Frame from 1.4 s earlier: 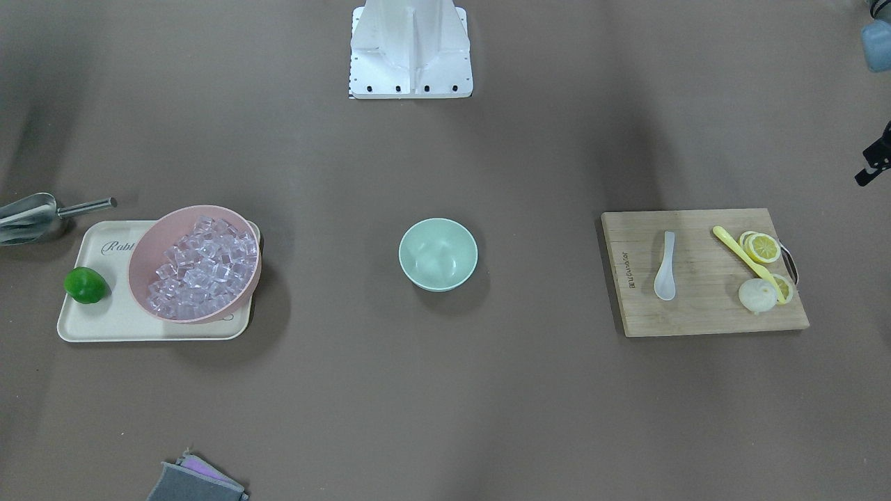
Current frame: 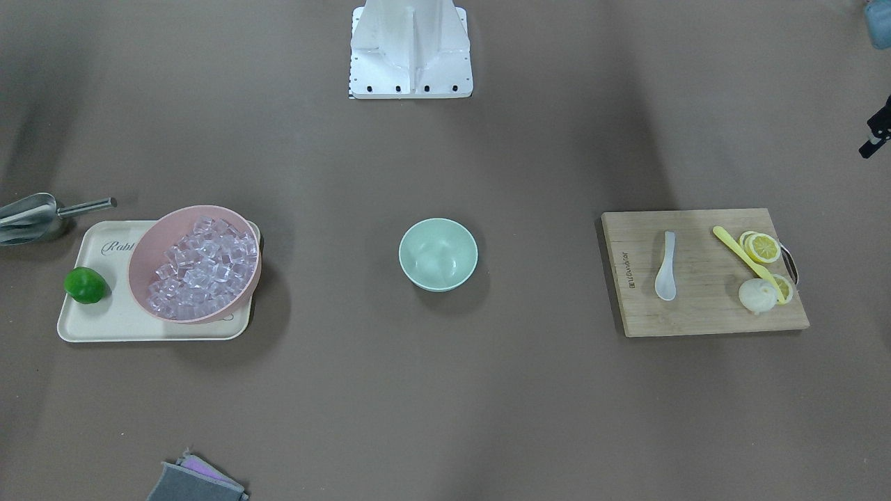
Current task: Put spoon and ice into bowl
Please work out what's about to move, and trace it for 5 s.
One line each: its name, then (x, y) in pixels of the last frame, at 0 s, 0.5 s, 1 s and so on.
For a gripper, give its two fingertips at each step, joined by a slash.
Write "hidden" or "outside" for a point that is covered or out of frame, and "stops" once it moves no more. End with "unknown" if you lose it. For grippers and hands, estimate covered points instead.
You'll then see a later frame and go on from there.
white ceramic spoon: (665, 267) (665, 267) (665, 267) (665, 267) (665, 267) (665, 267) (669, 270) (667, 272) (586, 264) (522, 257) (490, 250)
robot's left gripper: outside/(865, 156) outside/(862, 156) outside/(855, 158) (821, 214)/(779, 200) (716, 254)/(678, 241) (682, 270)/(654, 261) (684, 267)/(661, 260) (675, 261)/(668, 259) (628, 253)/(620, 250) (498, 239)/(490, 236) (447, 234)/(438, 231)
robot's right gripper: outside outside outside outside outside (70, 216)/(14, 241) (112, 215)/(57, 239) (130, 216)/(75, 239) (161, 225)/(106, 247) (186, 236)/(131, 256) (208, 240)/(154, 260)

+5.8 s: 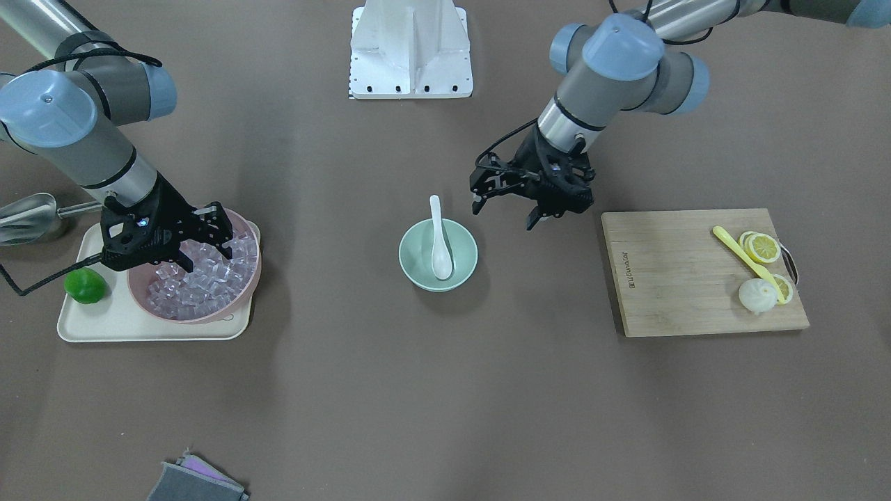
clear ice cube: (220, 266) (220, 266) (220, 266) (219, 265) (218, 264) (222, 262) (294, 242) (374, 244) (412, 264) (437, 277) (437, 277)
robot's left gripper: (525, 226)/(477, 212) (553, 215)/(506, 200) (556, 218)/(509, 203) (559, 221)/(511, 208) (560, 222)/(512, 209) (570, 224)/(522, 211) (645, 225)/(596, 210) (686, 230)/(637, 213) (688, 231)/(640, 215) (695, 230)/(647, 215) (795, 223)/(742, 207)
robot's right gripper: (229, 256)/(193, 269) (240, 262)/(204, 274) (233, 263)/(210, 278) (226, 266)/(207, 281) (222, 267)/(209, 277) (223, 256)/(210, 267) (297, 238)/(284, 247) (412, 213)/(400, 220) (427, 217)/(412, 223) (421, 209)/(371, 228) (201, 208)/(145, 229)

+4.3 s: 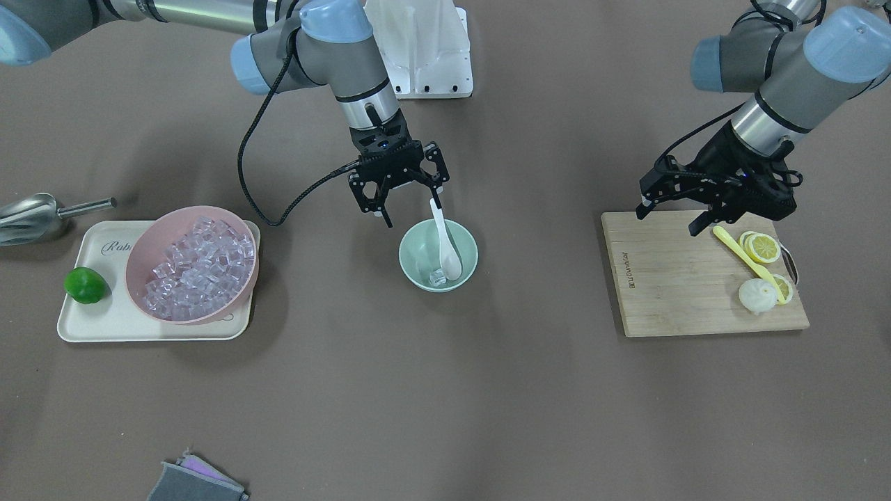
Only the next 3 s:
robot's left gripper: (689, 231)/(641, 216) (750, 228)/(700, 213) (857, 200)/(804, 182) outside/(850, 154) outside/(856, 155) outside/(853, 155) outside/(852, 153)
robot's right gripper: (435, 212)/(394, 228) (299, 211)/(245, 232) (7, 193)/outside outside outside stops

